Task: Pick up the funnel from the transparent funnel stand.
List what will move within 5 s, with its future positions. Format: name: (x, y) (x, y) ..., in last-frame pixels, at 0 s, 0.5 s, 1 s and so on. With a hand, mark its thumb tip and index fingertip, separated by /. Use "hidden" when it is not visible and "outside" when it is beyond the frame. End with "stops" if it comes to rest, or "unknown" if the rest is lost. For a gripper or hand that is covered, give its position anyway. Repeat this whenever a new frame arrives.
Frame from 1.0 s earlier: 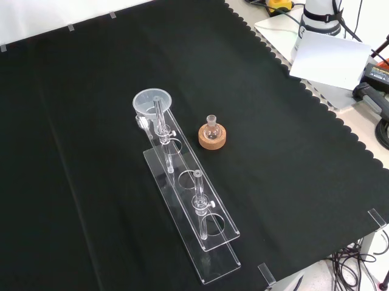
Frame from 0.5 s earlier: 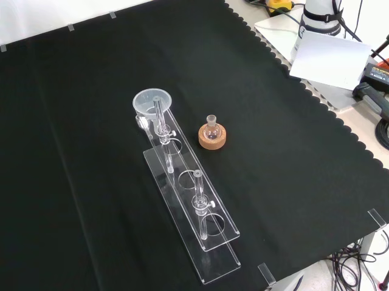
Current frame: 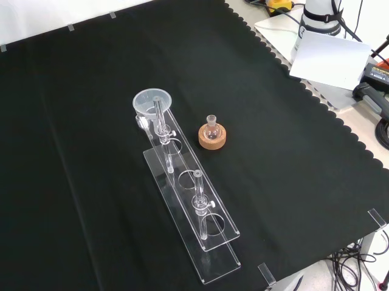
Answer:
white five-fingered robot hand: outside outside outside (164, 32)/(112, 22) (165, 57)/(110, 48) (172, 83)/(111, 78) (182, 101)/(119, 102) (188, 107)/(128, 116) (184, 107)/(127, 118) (178, 105)/(124, 114) (176, 106)/(125, 117)

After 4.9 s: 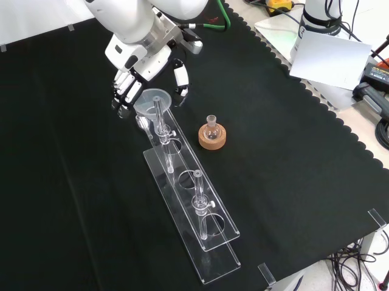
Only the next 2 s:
translucent plastic funnel: (152, 107) (152, 107) (155, 104) (156, 89) (158, 66)
white five-fingered robot hand: (176, 105)/(124, 116) (176, 107)/(127, 118) (177, 107)/(134, 114) (176, 95)/(134, 95) (180, 73)/(134, 74)

